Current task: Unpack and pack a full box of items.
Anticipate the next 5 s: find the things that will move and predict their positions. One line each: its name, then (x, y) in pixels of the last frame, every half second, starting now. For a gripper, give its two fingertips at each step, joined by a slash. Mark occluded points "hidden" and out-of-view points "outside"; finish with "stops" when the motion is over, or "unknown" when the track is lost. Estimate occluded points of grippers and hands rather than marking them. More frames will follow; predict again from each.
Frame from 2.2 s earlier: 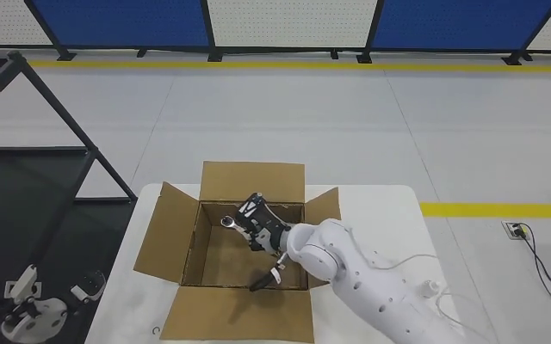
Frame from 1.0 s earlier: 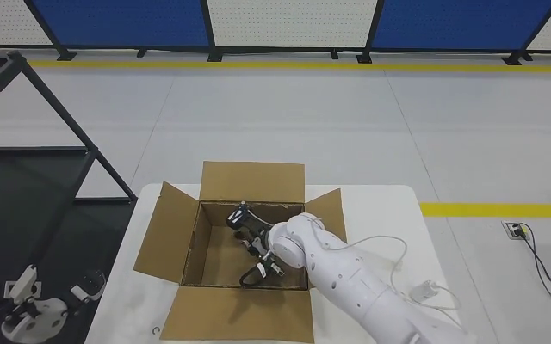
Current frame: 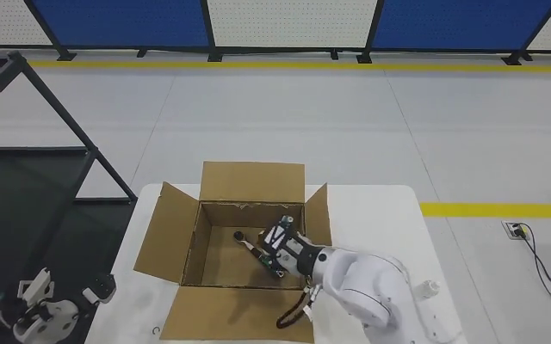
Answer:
solder wire spool: hidden hidden (381, 295) (381, 295) (381, 295) (380, 296) (379, 298) (380, 299) (380, 298) (381, 272) (344, 246)
robot's left gripper: (114, 277)/(41, 272) (126, 277)/(60, 269) (138, 279)/(76, 270) (135, 282)/(74, 273) (135, 279)/(75, 269) (132, 278)/(71, 269) (132, 278)/(71, 269) (133, 279)/(72, 270) (132, 279)/(71, 271) (131, 279)/(67, 271) (124, 284)/(56, 278)
robot's right gripper: (258, 241)/(259, 239) (325, 294)/(361, 251) (349, 308)/(392, 266) (361, 313)/(400, 283) (361, 304)/(400, 283) (374, 292)/(388, 284) (372, 293)/(389, 284) (367, 302)/(396, 286) (364, 308)/(397, 289) (373, 277)/(388, 267) (322, 250)/(340, 229)

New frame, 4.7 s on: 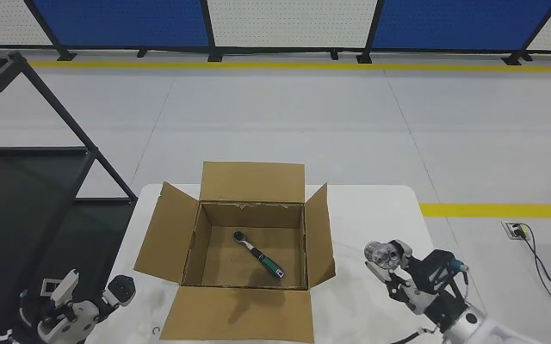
solder wire spool: (382, 255) (318, 240) (282, 242) (246, 243) (234, 248) (232, 251) (232, 250) (232, 250) (234, 251) hidden (235, 251)
robot's left gripper: (133, 281)/(70, 273) (120, 285)/(50, 280) (124, 284)/(58, 276) (119, 282)/(53, 274) (117, 285)/(47, 277) (123, 284)/(56, 274) (124, 288)/(60, 278) (126, 288)/(63, 279) (130, 290)/(68, 281) (136, 290)/(77, 281) (145, 292)/(90, 282)
robot's right gripper: (369, 259)/(386, 245) (303, 249)/(320, 227) (298, 252)/(315, 231) (230, 248)/(244, 228) (225, 252)/(238, 238) (223, 259)/(236, 246) (225, 253)/(238, 242) (218, 258)/(239, 239) (210, 265)/(247, 233) (210, 277)/(256, 232) (216, 284)/(263, 237)

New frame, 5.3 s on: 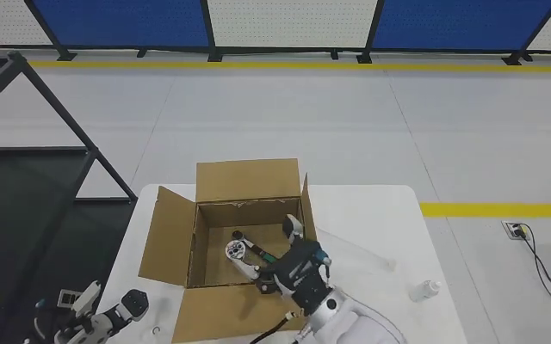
small white bottle: (424, 291) hidden hidden (426, 290) (414, 281) (325, 257) (255, 238) hidden (264, 229) stops
robot's left gripper: (146, 296)/(93, 284) (158, 294)/(110, 281) (169, 293)/(127, 278) (170, 292)/(130, 276) (167, 290)/(125, 274) (157, 287)/(110, 273) (126, 282)/(62, 272) (125, 287)/(61, 277) stops
robot's right gripper: (230, 263)/(288, 216) (391, 241)/(461, 241) (419, 272)/(481, 290) (411, 278)/(452, 291) (423, 265)/(433, 267) (344, 234)/(358, 227) (232, 228)/(242, 218) (237, 210)/(247, 204) (249, 210)/(259, 205) (255, 215)/(263, 212) (246, 225)/(283, 210)

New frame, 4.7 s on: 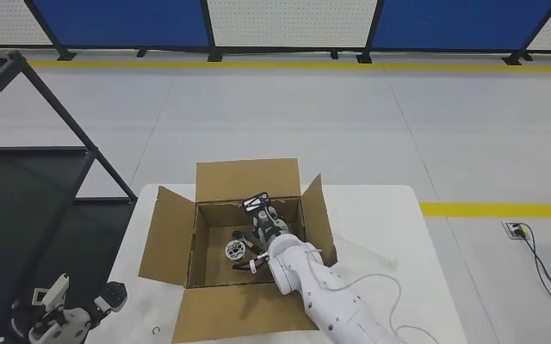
robot's left gripper: (125, 287)/(60, 277) (125, 287)/(60, 277) (125, 287)/(60, 277) (125, 287)/(60, 277) (125, 277)/(65, 263) (137, 262)/(92, 240) (165, 258)/(132, 233) (198, 259)/(177, 229) (212, 262)/(199, 230) (216, 264)/(207, 230) (213, 260)/(200, 228)
robot's right gripper: (256, 218)/(269, 212) (238, 229)/(283, 210) (239, 230)/(294, 198) (300, 204)/(343, 195) (301, 209)/(339, 201) (292, 227)/(321, 218) (262, 239)/(291, 227) (246, 242)/(275, 235) (241, 249)/(272, 242) stops

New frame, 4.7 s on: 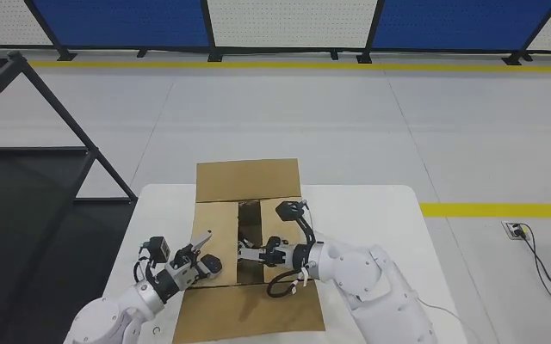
robot's left gripper: (217, 265)/(208, 231) (207, 257)/(191, 225) (177, 251)/(142, 223) (153, 263)/(103, 242) (154, 239)/(110, 215) (158, 196)/(136, 171) (154, 190)/(144, 170) (154, 190)/(145, 170) (170, 184)/(170, 171) (188, 187)/(197, 177) (194, 181)/(201, 170)
robot's right gripper: (240, 253)/(273, 245) (241, 249)/(272, 239) (245, 251)/(274, 239) (255, 262)/(279, 243) (252, 282)/(273, 255) (302, 300)/(304, 280) (320, 301)/(318, 286) (320, 301)/(318, 286) (332, 299)/(318, 308) (335, 311)/(323, 321) (327, 310)/(317, 326)

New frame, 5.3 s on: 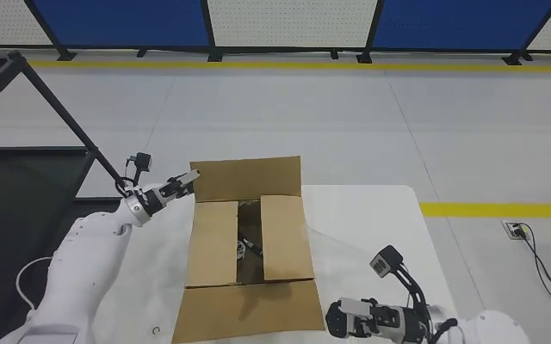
robot's left gripper: (193, 180)/(197, 171) (190, 171)/(189, 169) (192, 175)/(187, 183) (194, 191)/(192, 207) (197, 202)/(194, 219) (193, 208)/(189, 222) (189, 209)/(183, 222) (192, 210)/(174, 212) (188, 221)/(160, 209) (199, 232)/(191, 214) (201, 234)/(198, 215)
robot's right gripper: (340, 303)/(328, 319) (331, 303)/(339, 334) (308, 321)/(314, 339) (300, 308)/(293, 317) (282, 269)/(277, 273) (271, 224)/(273, 236) (256, 214)/(268, 228) (251, 213)/(267, 232) (251, 213)/(267, 233) (252, 213)/(266, 233) (274, 210)/(279, 228)

